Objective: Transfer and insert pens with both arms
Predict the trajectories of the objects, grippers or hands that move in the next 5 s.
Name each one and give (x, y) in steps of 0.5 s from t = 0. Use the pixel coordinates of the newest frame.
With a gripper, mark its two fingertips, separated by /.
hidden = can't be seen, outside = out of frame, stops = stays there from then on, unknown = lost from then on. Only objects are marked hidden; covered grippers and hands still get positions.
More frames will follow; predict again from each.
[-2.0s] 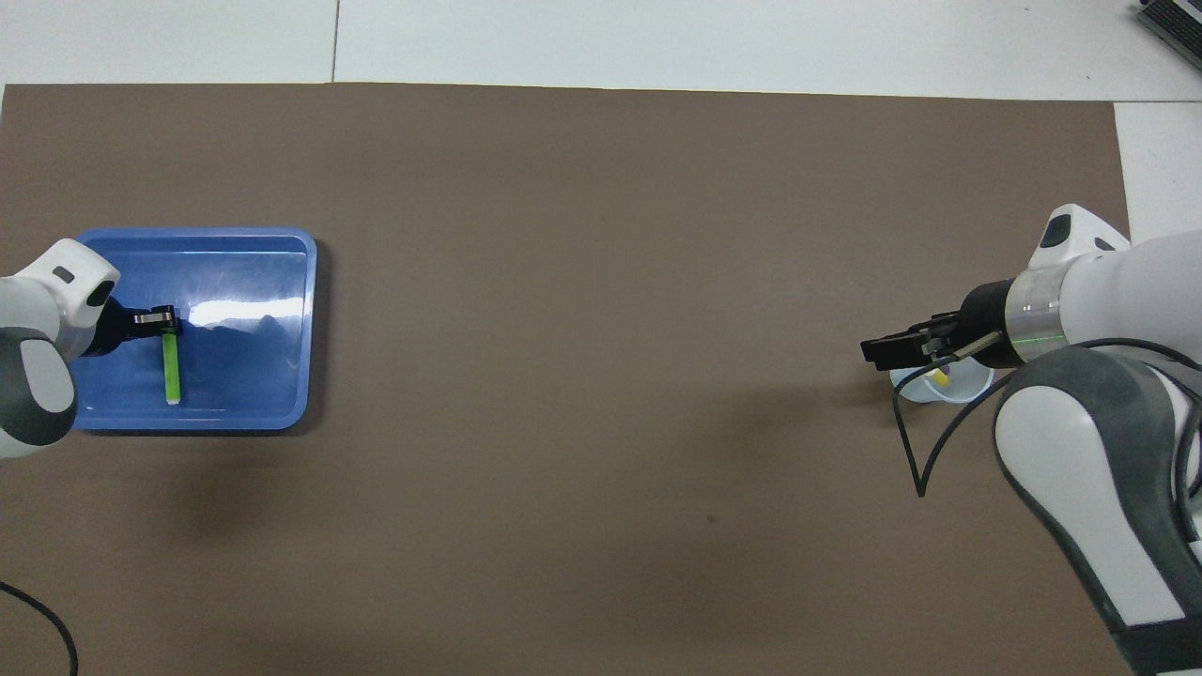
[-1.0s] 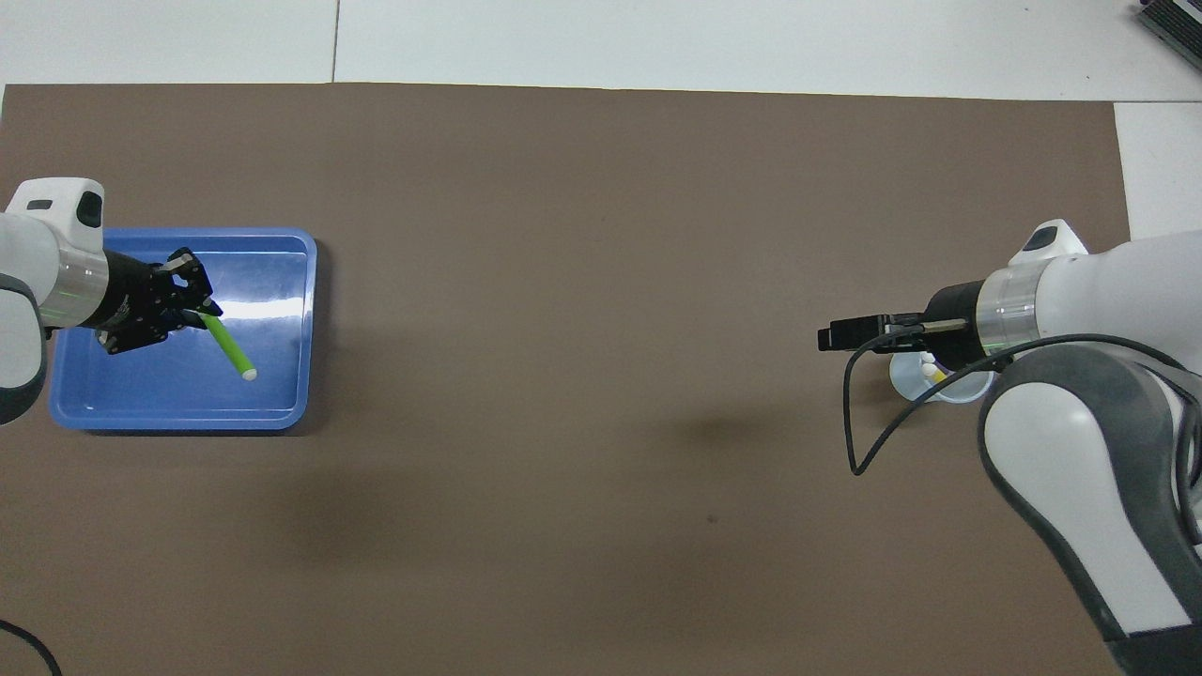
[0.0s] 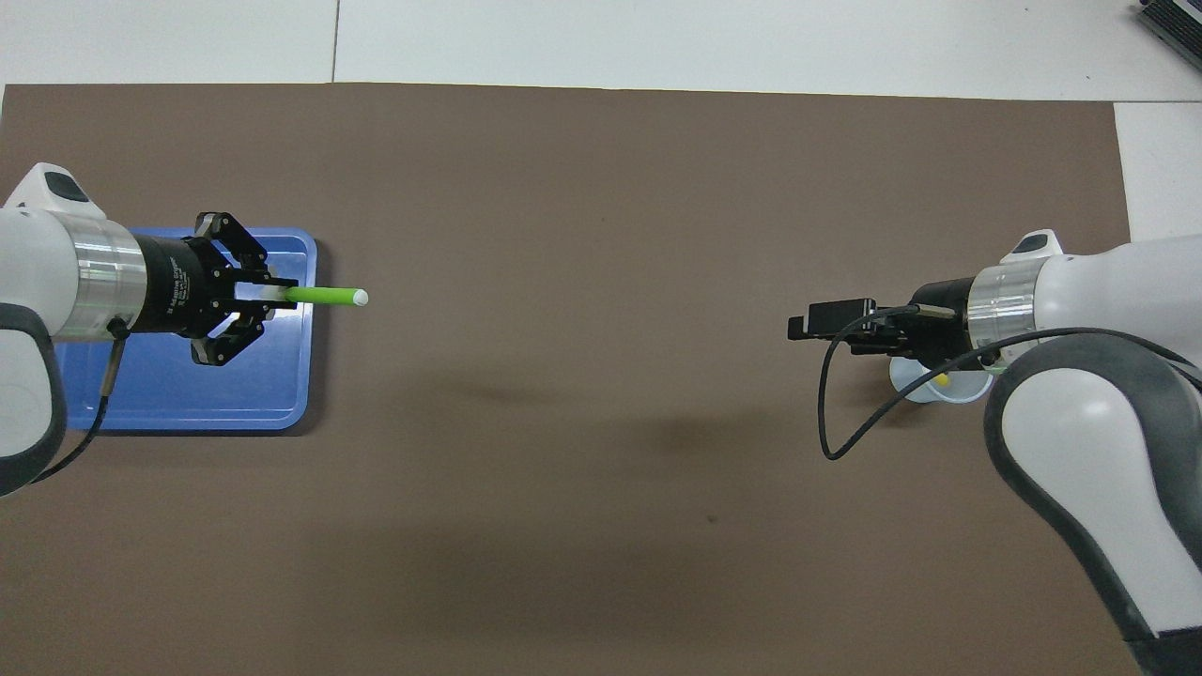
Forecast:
green pen: (314, 295) (392, 304) (417, 310) (428, 314) (426, 317) (426, 319) (424, 319) (423, 319) (427, 319) (511, 328) (678, 364)
robot's left gripper: (306, 286)/(306, 303) (371, 302)/(372, 319) (398, 314)/(401, 331) (398, 318)/(402, 335) (398, 319)/(402, 336) (398, 320)/(402, 337) (398, 321)/(402, 338) (395, 321)/(399, 338) (398, 311)/(405, 352) (390, 286)/(404, 380) (371, 308)/(346, 397)
robot's right gripper: (830, 340)/(775, 322) (723, 330)/(668, 296) (618, 352)/(561, 303) (528, 359)/(469, 303) (491, 336)/(431, 280) (471, 316)/(433, 281) (462, 312)/(436, 288) (458, 307)/(445, 296) (461, 305)/(448, 293) (533, 304)/(519, 297) (685, 334)/(670, 336)

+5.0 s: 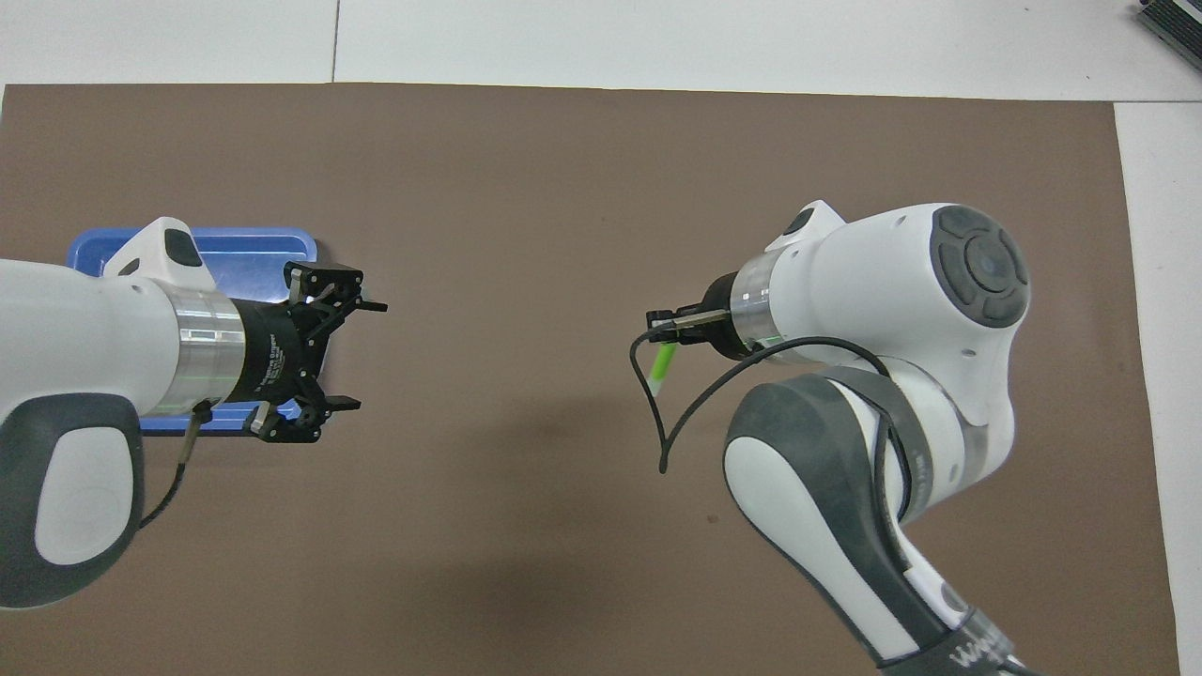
green pen: (663, 362) (869, 374) (960, 345) (941, 348) (936, 362) (935, 364) (935, 364) hidden (935, 364) stops
robot's left gripper: (377, 306)/(357, 395) (253, 342)/(192, 401) (178, 358)/(92, 380) (126, 356)/(30, 362) (114, 348)/(15, 351) (123, 327)/(23, 326) (122, 307)/(24, 307) (110, 283)/(7, 280) (102, 284)/outside (107, 294)/(1, 290) (110, 309)/(4, 305)
robot's right gripper: (672, 332)/(657, 333) (875, 340)/(861, 348) (962, 319)/(951, 331) (940, 320)/(929, 331) (981, 302)/(933, 351) (1047, 317)/(969, 368) (1041, 355)/(951, 388) (1023, 341)/(931, 365) (1021, 321)/(929, 346) stops

